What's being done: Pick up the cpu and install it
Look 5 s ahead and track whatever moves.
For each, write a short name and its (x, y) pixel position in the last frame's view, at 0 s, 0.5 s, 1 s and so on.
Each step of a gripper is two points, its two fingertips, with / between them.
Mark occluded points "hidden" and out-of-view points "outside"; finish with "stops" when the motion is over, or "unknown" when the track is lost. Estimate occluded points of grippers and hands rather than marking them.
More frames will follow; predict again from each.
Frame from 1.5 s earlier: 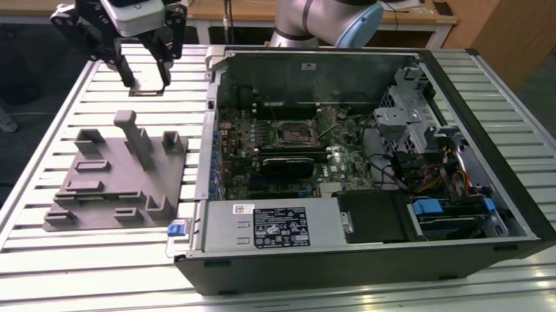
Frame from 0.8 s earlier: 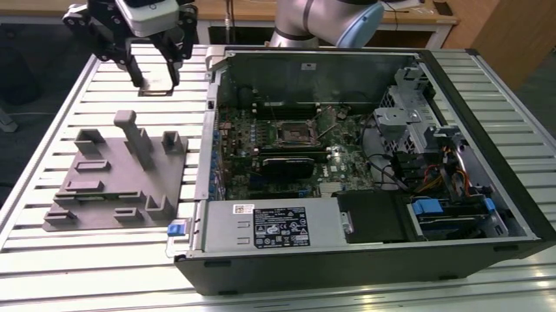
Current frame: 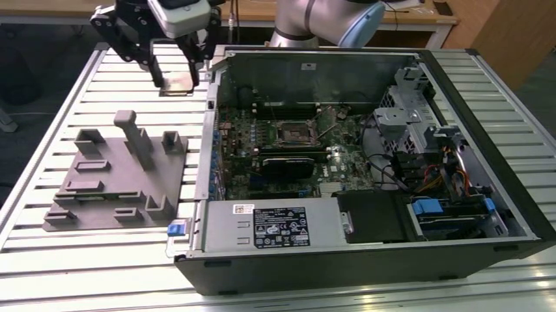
silver square CPU: (176, 83) (188, 83) (200, 84) (211, 84) (222, 84) (232, 83) (241, 81) (250, 79) (259, 77) (271, 76) (283, 74)
gripper: (198, 91)/(167, 91) (209, 91)/(179, 92) (224, 91)/(194, 92) (231, 91)/(201, 92) (238, 91)/(208, 92) (250, 90)/(220, 91) (258, 88)/(229, 89) (266, 86)/(237, 86) (274, 83)/(246, 84) (285, 82)/(258, 83) (296, 80)/(269, 81)

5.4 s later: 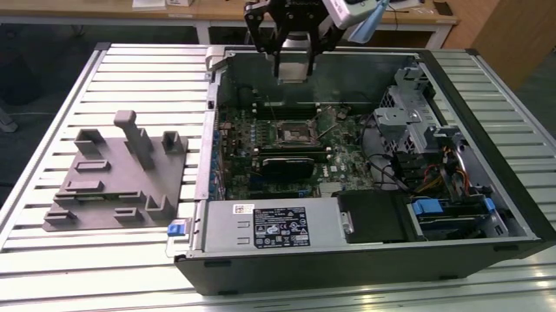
silver square CPU: (293, 73) (301, 72) (310, 72) (318, 71) (321, 71) stops
gripper: (304, 80)/(277, 80) (314, 79)/(287, 80) (322, 78)/(296, 79) (329, 77)/(303, 78) (333, 78)/(307, 78) (333, 78)/(307, 78) (334, 80)/(307, 78) stops

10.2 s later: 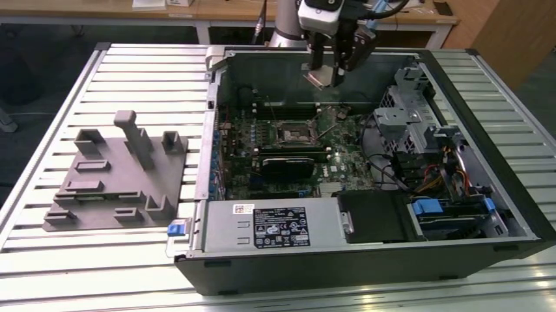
gripper: (334, 91)/(316, 77) (333, 91)/(317, 77) (332, 92)/(318, 77) (332, 92)/(318, 77) (331, 93)/(319, 77) (331, 93)/(320, 77) (330, 94)/(321, 78) (329, 96)/(321, 79) (327, 97)/(321, 80) (321, 97)/(315, 80) (317, 98)/(312, 81)

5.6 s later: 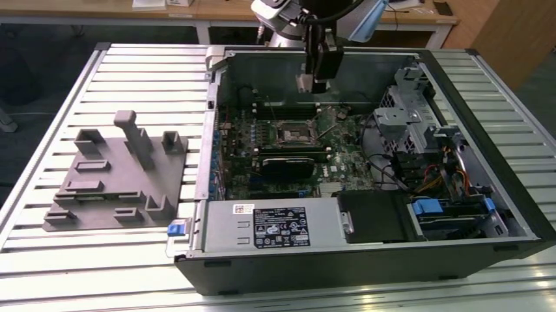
silver square CPU: (311, 83) (311, 85) (311, 86) (311, 87) (310, 88) (310, 89) (310, 91) (309, 92) stops
gripper: (316, 99)/(311, 82) (316, 101)/(311, 84) (315, 102)/(310, 85) (315, 102)/(310, 85) (314, 103)/(310, 87) (314, 105)/(310, 88) (314, 106)/(310, 89) (314, 107)/(309, 91) stops

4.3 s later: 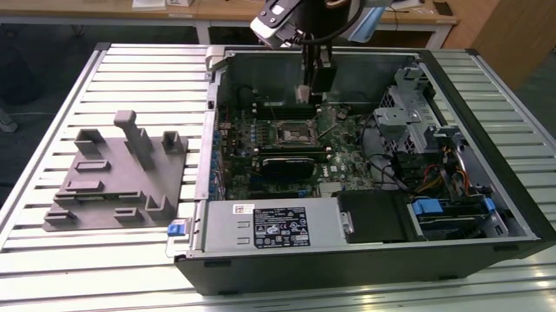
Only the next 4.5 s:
silver square CPU: (309, 94) (309, 95) (308, 96) (308, 97) (308, 98) (307, 99) (307, 100) (306, 102) stops
gripper: (313, 109)/(309, 93) (312, 111)/(309, 94) (311, 111)/(308, 94) (311, 112)/(307, 96) (312, 114)/(306, 97) (312, 114)/(306, 98) (312, 114)/(305, 98) (312, 116)/(305, 100) stops

